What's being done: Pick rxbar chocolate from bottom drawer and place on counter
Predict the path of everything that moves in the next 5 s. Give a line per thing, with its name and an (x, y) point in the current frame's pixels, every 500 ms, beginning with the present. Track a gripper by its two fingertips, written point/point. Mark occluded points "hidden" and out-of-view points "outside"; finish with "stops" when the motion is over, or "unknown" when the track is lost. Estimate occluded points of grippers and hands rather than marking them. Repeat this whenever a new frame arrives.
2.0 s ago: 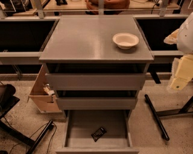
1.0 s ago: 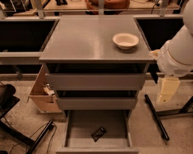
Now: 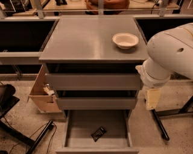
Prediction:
robot gripper: (136, 67)/(148, 109) (127, 75)/(141, 115) (117, 89)/(132, 125) (114, 96)/(130, 130) (113, 100)/(129, 131) (108, 107)/(124, 136) (103, 113)/(119, 139) (101, 112)/(116, 135) (100, 113)/(115, 135) (99, 115)/(115, 136) (97, 119)/(111, 138)

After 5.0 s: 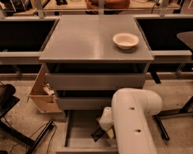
black rxbar chocolate bar: (99, 134) (99, 134) (99, 134) (99, 134) (99, 134) (99, 133) (100, 129) (104, 130) (107, 126) (111, 118) (115, 110)
robot gripper: (97, 119)/(111, 138) (96, 123)/(109, 140) (95, 126)/(106, 141) (95, 128)/(104, 140) (96, 129)/(103, 138) (97, 129)/(102, 136) (99, 127)/(103, 133) (103, 128)/(108, 134) (107, 122)/(112, 129) (110, 114)/(117, 122) (114, 106)/(121, 114)

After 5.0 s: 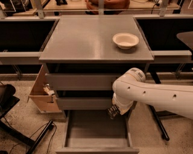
black rxbar chocolate bar: (115, 110) (114, 100) (115, 85) (113, 64) (105, 44) (89, 31) (77, 23) (70, 32) (68, 36) (68, 38) (69, 40)
robot gripper: (114, 106)/(121, 114) (113, 95)/(121, 104) (114, 78)/(123, 88) (111, 56)/(121, 66) (103, 37)/(114, 47) (87, 24)/(97, 35) (75, 17)/(83, 28) (68, 26)/(76, 37) (66, 30)/(73, 41) (67, 31)/(74, 42) (68, 32)/(75, 44)

